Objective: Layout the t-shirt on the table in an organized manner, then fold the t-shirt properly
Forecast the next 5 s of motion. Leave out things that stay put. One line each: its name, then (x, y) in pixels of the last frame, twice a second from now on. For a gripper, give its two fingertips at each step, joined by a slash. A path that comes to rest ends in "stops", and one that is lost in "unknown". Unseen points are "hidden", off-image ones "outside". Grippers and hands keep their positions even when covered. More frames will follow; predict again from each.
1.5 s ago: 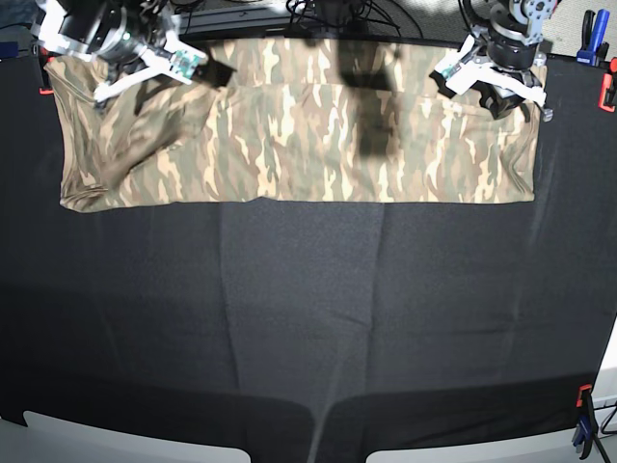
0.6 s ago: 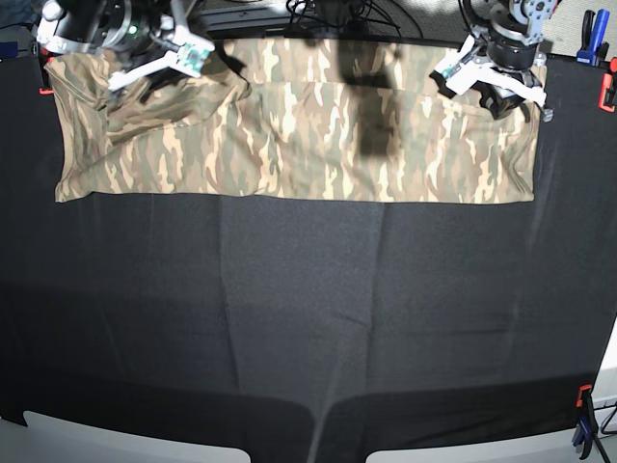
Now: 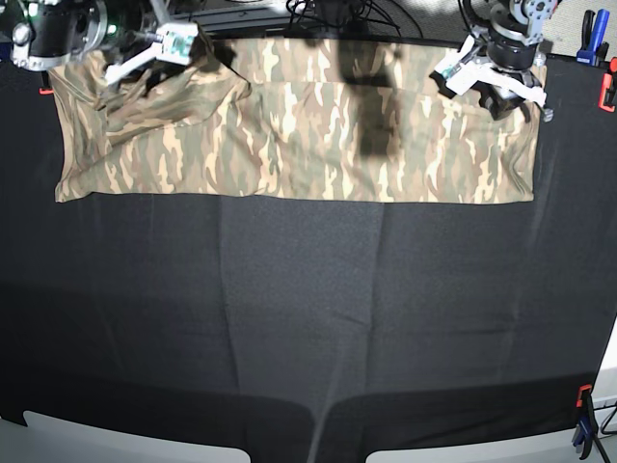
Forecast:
robot's left gripper: (500, 118)/(497, 115) (540, 99)/(527, 84) (556, 184)/(537, 177) (479, 182)/(459, 170) (459, 178)/(439, 166) (461, 181)/(441, 170) (461, 181)/(441, 170) (461, 181)/(441, 170) (453, 183)/(432, 172) stops
robot's right gripper: (191, 4)/(184, 28) (186, 2)/(179, 27) (181, 9)/(174, 33) (159, 35)/(152, 59) (143, 55)/(139, 79) (123, 59)/(122, 79) (134, 35)/(137, 52) (149, 55)/(153, 72) (153, 69)/(155, 86) (161, 61)/(161, 78) (162, 81)/(162, 82)

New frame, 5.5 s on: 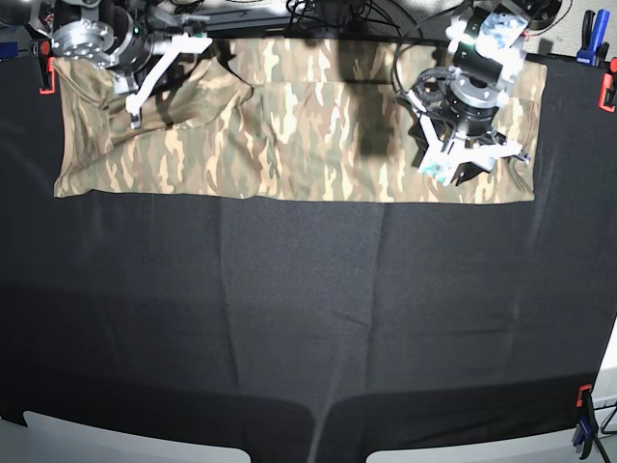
robot's right gripper: (167, 75)/(167, 83) (169, 67)/(169, 76) (178, 75)/(178, 75) (169, 38)/(169, 39) outside (131, 17)/(130, 40) (128, 12)/(132, 33) (132, 29)/(139, 47) outside/(156, 14) (151, 19)/(159, 34) (147, 39)/(153, 51)

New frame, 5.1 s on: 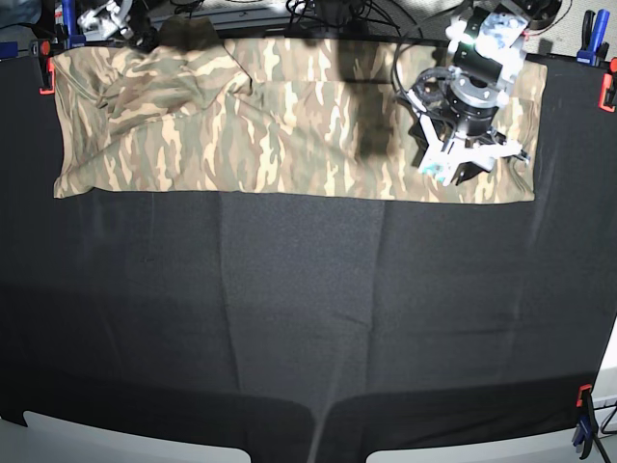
robot's right gripper: (149, 37)/(153, 46) (166, 10)/(166, 10) (166, 19)/(169, 35) (179, 41)/(179, 43) (196, 3)/(196, 4) (170, 83)/(170, 84) (152, 134)/(152, 136) (159, 130)/(155, 138) (108, 149)/(98, 165) (124, 170)/(110, 186) (175, 125)/(162, 140)

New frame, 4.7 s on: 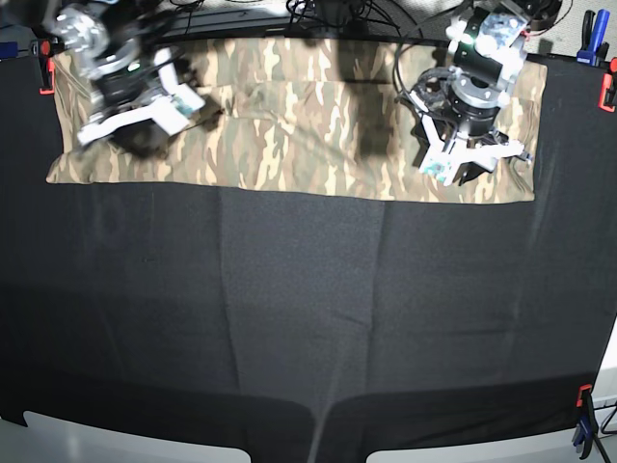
camouflage t-shirt: (298, 117) (298, 117) (298, 118) (297, 122) (297, 125) stops
robot's left gripper: (456, 183)/(436, 172) (463, 189)/(442, 178) (455, 176)/(436, 164) (437, 173)/(416, 165) (445, 174)/(425, 170) (462, 196)/(442, 193) (469, 255)/(445, 249) (528, 229)/(506, 227) (506, 178)/(491, 179) (527, 178)/(495, 176) (550, 162)/(522, 167)
robot's right gripper: (168, 143)/(153, 160) (160, 135)/(147, 147) (178, 154)/(158, 166) (155, 165)/(133, 171) (172, 143)/(152, 148) (177, 175)/(156, 180) (184, 191)/(163, 196) (161, 191)/(138, 197) (88, 162)/(67, 162) (113, 144)/(92, 146) (115, 147)/(93, 149)

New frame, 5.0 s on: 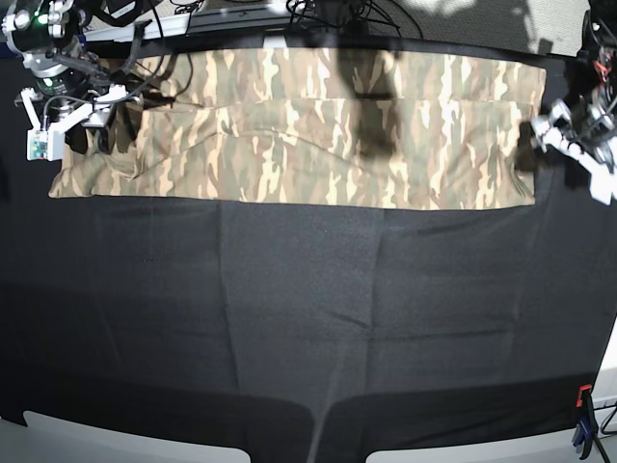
robot's left gripper: (550, 162)/(522, 167) (548, 134)/(528, 135) (529, 133)/(510, 135) (515, 130)/(496, 130) (537, 134)/(513, 136) (533, 115)/(508, 114) (525, 124)/(505, 126) (518, 126)/(501, 128) (515, 134)/(514, 134) (510, 129)/(510, 129) (481, 151)/(480, 151)
robot's right gripper: (115, 147)/(93, 149) (115, 144)/(94, 146) (115, 146)/(94, 148) (115, 146)/(94, 148) (115, 146)/(94, 148) (115, 146)/(94, 148) (115, 146)/(94, 148) (114, 147)/(92, 149) (114, 146)/(93, 148) (115, 146)/(94, 148) (142, 179)/(121, 185)

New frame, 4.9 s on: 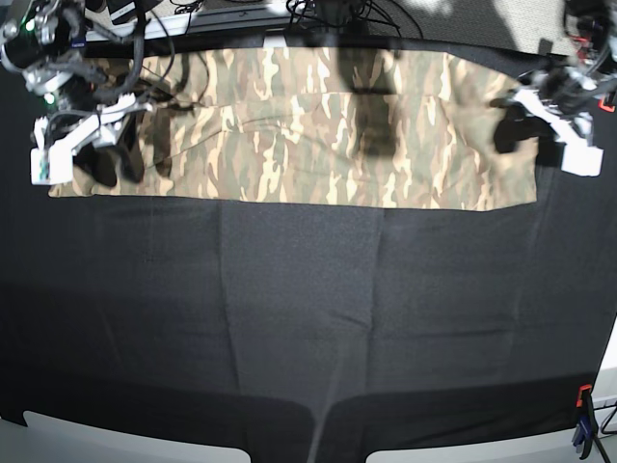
camouflage t-shirt: (296, 129) (275, 127) (254, 126) (246, 126) (241, 126) (238, 126) stops
robot's left gripper: (497, 149)/(496, 149) (373, 128)/(372, 127) (310, 118)/(308, 117) (276, 134)/(274, 133) (277, 142)/(275, 142) (258, 144)/(257, 143) (255, 153)/(221, 131) (200, 180)/(166, 134) (371, 194)/(319, 182) (368, 155)/(321, 143) (349, 159)/(335, 155)
robot's right gripper: (143, 174)/(122, 180) (142, 191)/(120, 197) (138, 197)/(116, 204) (138, 197)/(116, 204) (131, 245)/(107, 255) (41, 282)/(20, 289) (48, 277)/(26, 284) stops

